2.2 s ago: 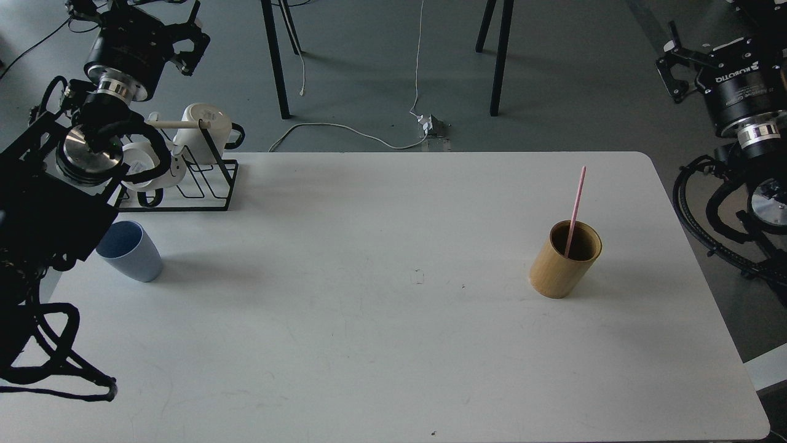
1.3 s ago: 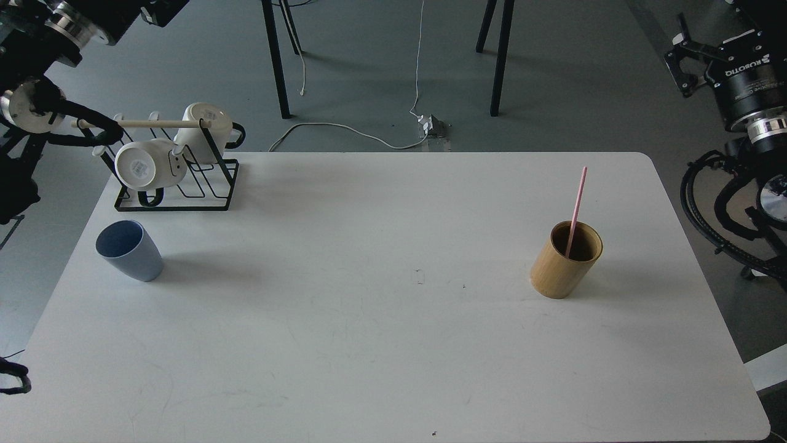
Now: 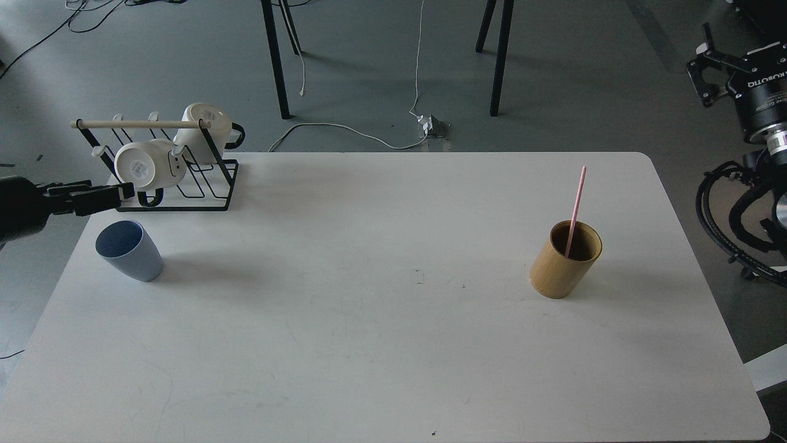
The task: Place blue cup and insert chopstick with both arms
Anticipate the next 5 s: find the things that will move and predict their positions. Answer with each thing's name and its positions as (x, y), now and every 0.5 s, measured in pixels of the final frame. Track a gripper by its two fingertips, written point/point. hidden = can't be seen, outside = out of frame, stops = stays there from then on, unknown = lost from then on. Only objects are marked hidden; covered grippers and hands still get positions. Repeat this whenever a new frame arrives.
blue cup: (129, 251) (130, 251) (131, 251) (152, 226) (242, 207) (352, 231) (393, 257) (392, 265) stops
robot's left gripper: (125, 191)/(84, 187) (107, 233)/(70, 229) (98, 237)/(92, 236) (107, 218)/(106, 217) (205, 196)/(204, 195) (365, 194)/(364, 193) (384, 233)/(383, 231) (392, 247)/(385, 236) (408, 192)/(379, 177) outside/(336, 31) (125, 7)/(186, 51)
robot's right gripper: outside/(714, 21) outside/(710, 20) outside/(709, 18) outside/(724, 9) outside outside outside outside outside outside/(703, 33) (648, 79)/(670, 100)

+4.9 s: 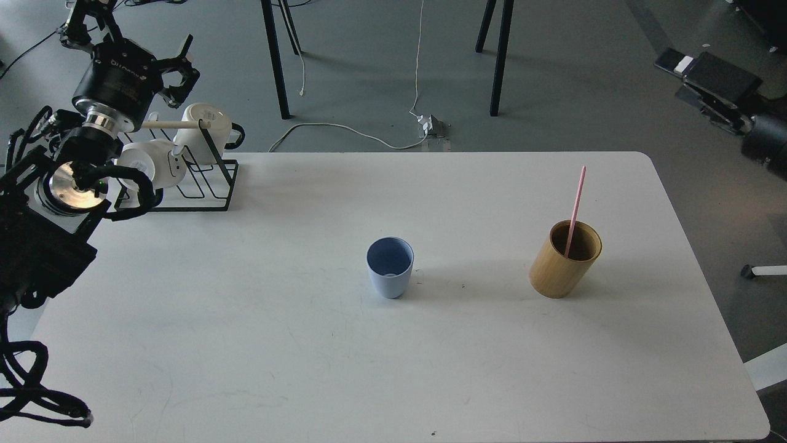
pink chopstick: (573, 226) (573, 226) (573, 226) (568, 226) (577, 213) (538, 157) (429, 141) (396, 188) (400, 204) (394, 234) (393, 235)
robot's left gripper: outside/(198, 45) outside/(186, 42) (126, 1)/(187, 44) (137, 1)/(196, 44) outside/(195, 37) outside/(190, 29) outside/(192, 25) outside/(188, 21) stops
robot's right gripper: (667, 50)/(682, 81) (582, 175)/(612, 177) (570, 196)/(595, 197) (557, 205)/(564, 204) (573, 195)/(575, 194) (606, 48)/(608, 48) (424, 115)/(425, 115) (393, 163)/(394, 163) (395, 181)/(400, 180) (388, 186)/(404, 184) outside/(489, 23)

